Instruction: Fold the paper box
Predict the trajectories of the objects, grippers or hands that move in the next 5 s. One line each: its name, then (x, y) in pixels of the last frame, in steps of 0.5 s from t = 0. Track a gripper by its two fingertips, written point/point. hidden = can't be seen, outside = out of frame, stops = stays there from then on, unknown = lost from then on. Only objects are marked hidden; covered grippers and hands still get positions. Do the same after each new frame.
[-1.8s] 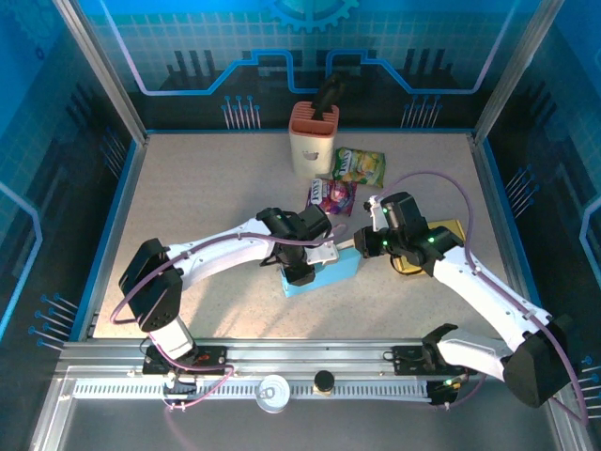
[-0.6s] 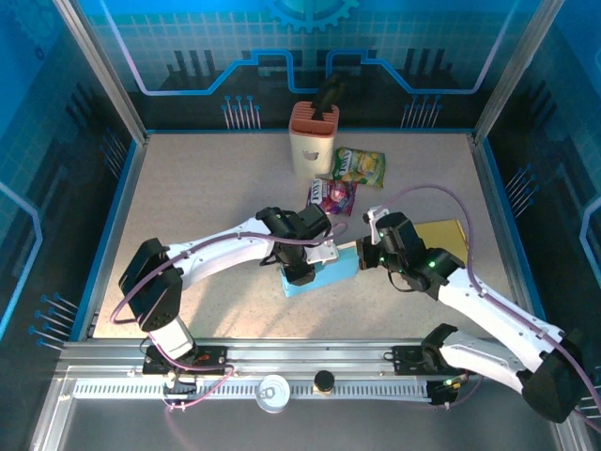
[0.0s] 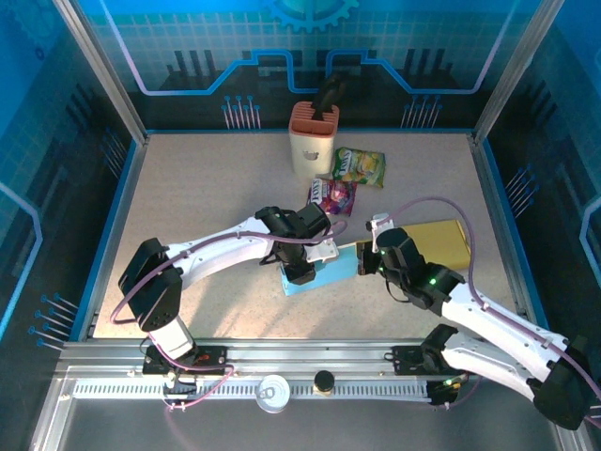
light blue paper box: (320, 268) (321, 268) (319, 266) (312, 270) (309, 272) (309, 272) (309, 272) (309, 271) (310, 270) (318, 262) (326, 256)
robot's left gripper: (302, 267)/(306, 278) (303, 260)/(308, 272) (292, 249)/(301, 262) (270, 252)/(287, 260) (256, 273)/(269, 265) (255, 286)/(263, 276) (265, 283)/(268, 278) (261, 286)/(266, 278) (265, 281)/(265, 280) (273, 264)/(273, 264) (283, 248)/(283, 248)
robot's right gripper: (361, 244)/(361, 244) (363, 250)/(363, 250) (366, 252)/(366, 252) (353, 250)/(359, 249) (334, 261)/(354, 265) (335, 251)/(353, 257) (333, 248)/(350, 253) (335, 253)/(352, 258) (331, 257)/(348, 263) (332, 274)/(349, 285) (329, 269)/(341, 281)

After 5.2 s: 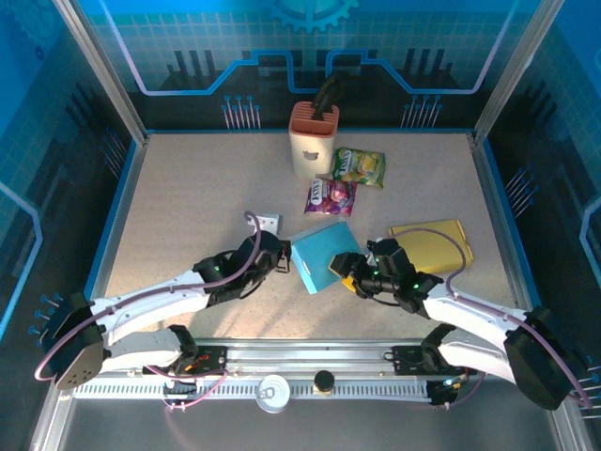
light blue paper box: (329, 256) (339, 257) (345, 259) (350, 260) (351, 266) (350, 269) (348, 267) (343, 265) stops
robot's left gripper: (287, 244)/(287, 244) (302, 241)/(302, 241) (310, 239)/(311, 239) (312, 238)/(313, 239) (312, 247)/(312, 247) (314, 250)/(314, 250) (305, 249)/(305, 249) (300, 249)/(300, 249) stops
robot's right gripper: (331, 266)/(342, 279) (332, 270)/(345, 286) (335, 270)/(350, 290) (335, 271)/(351, 293) (349, 258)/(360, 279) (390, 244)/(401, 250) (391, 258)/(402, 259) (381, 258)/(396, 257) (373, 254)/(383, 253) (378, 252)/(384, 252) (380, 250)/(384, 250)

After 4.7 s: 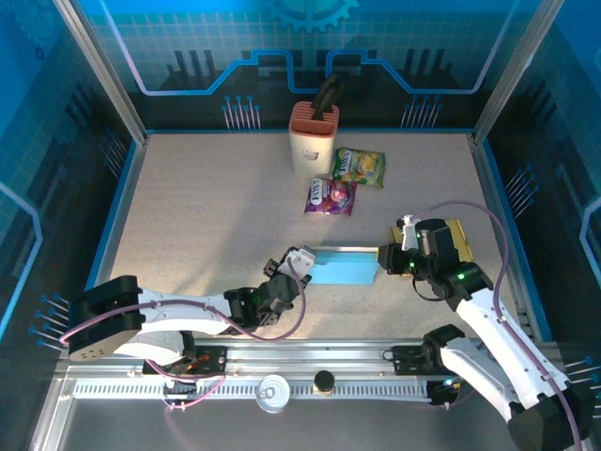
robot's left gripper: (299, 249)/(299, 249) (300, 250)/(300, 250) (300, 250)/(300, 250) (300, 250)/(300, 250) (300, 250)/(300, 251) (299, 251)/(299, 251) (282, 244)/(301, 254) (279, 243)/(292, 251) (282, 250)/(294, 259) (286, 248)/(294, 255) (291, 252)/(293, 253)

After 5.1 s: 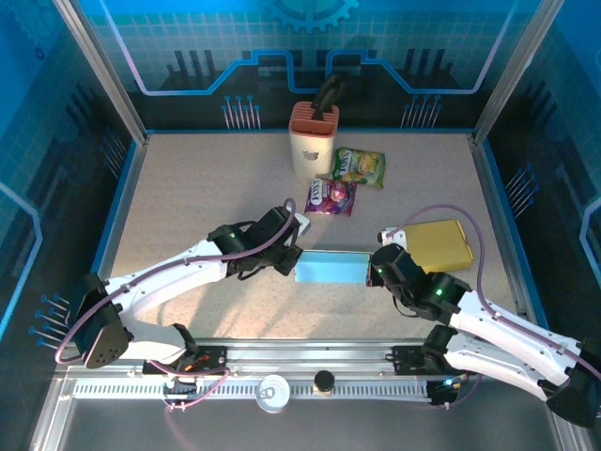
robot's right gripper: (375, 257)/(375, 257) (375, 257)/(375, 257) (375, 257)/(375, 257) (375, 256)/(375, 256) (375, 256)/(375, 256) (375, 256)/(375, 256) (375, 256)/(375, 256) (374, 256)/(374, 256) (371, 259)/(373, 259) (357, 262)/(380, 267) (368, 238)/(378, 262)

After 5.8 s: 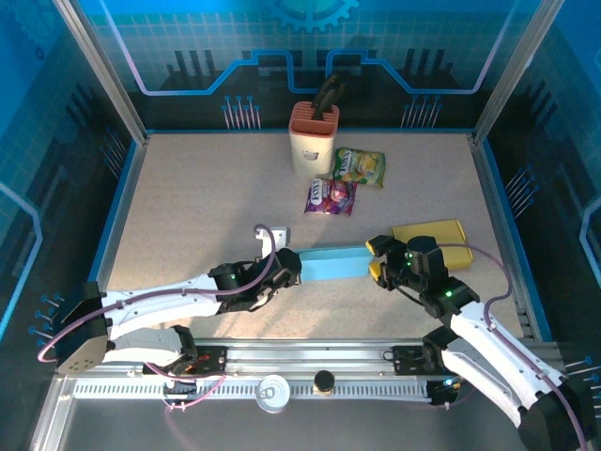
robot's left gripper: (293, 257)/(294, 257) (286, 261)/(297, 262) (285, 260)/(297, 261) (278, 259)/(292, 256) (280, 257)/(288, 249) (287, 260)/(292, 253) stops

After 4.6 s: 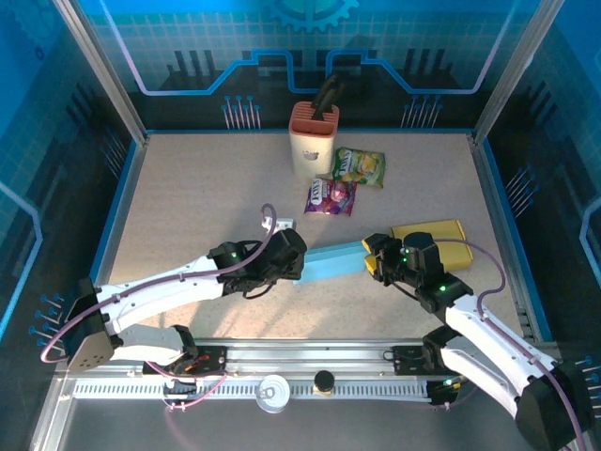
robot's left gripper: (289, 257)/(297, 258) (289, 258)/(296, 259) (290, 256)/(293, 256) (285, 254)/(295, 257) (289, 254)/(295, 255) (291, 253)/(292, 253) (291, 251)/(291, 251) (292, 250)/(293, 250) (281, 254)/(297, 253) (285, 250)/(295, 245) (289, 248)/(292, 246)

